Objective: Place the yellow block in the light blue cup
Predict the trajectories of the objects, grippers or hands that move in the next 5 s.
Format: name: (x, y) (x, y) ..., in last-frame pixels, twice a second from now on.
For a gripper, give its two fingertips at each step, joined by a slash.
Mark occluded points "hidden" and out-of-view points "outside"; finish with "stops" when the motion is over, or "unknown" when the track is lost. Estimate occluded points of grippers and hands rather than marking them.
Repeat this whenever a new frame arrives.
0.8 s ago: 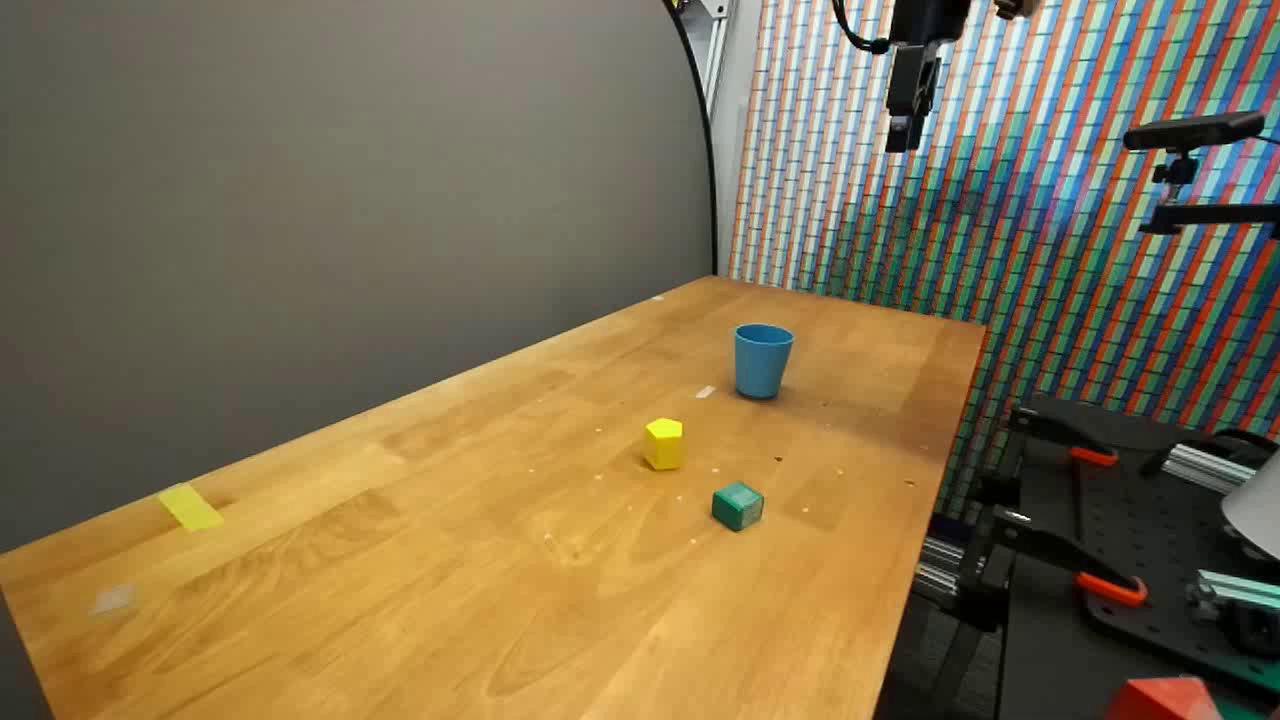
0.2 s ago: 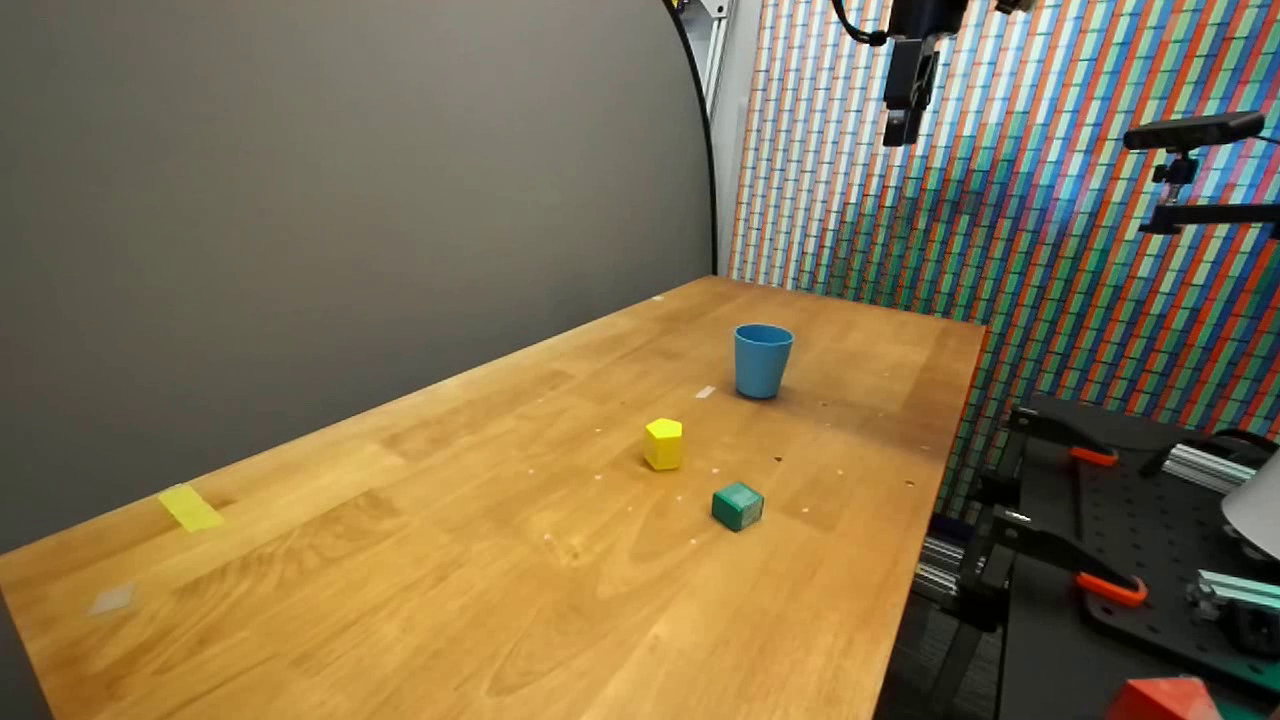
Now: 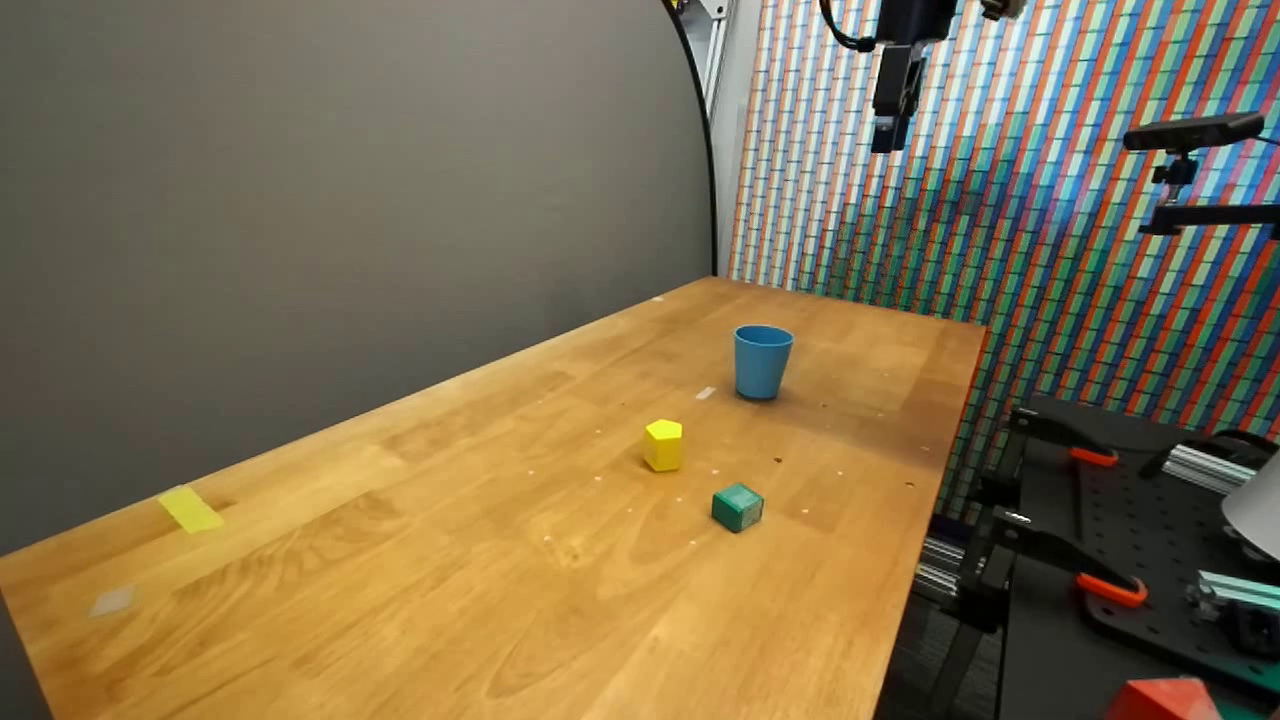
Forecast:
yellow block: (664, 444) (664, 444) (664, 444) (664, 444) (664, 444) (664, 444) (663, 433) (669, 354) (694, 279) (734, 297) (761, 320)
gripper: (894, 150)/(882, 154) (780, 199)/(781, 208) (716, 286)/(725, 299) (682, 354)/(690, 386) (671, 390)/(680, 438) (671, 406)/(679, 460) (673, 426)/(676, 456) (675, 359)/(671, 378) (732, 249)/(721, 262) (777, 291)/(765, 304) (780, 307)/(767, 319)

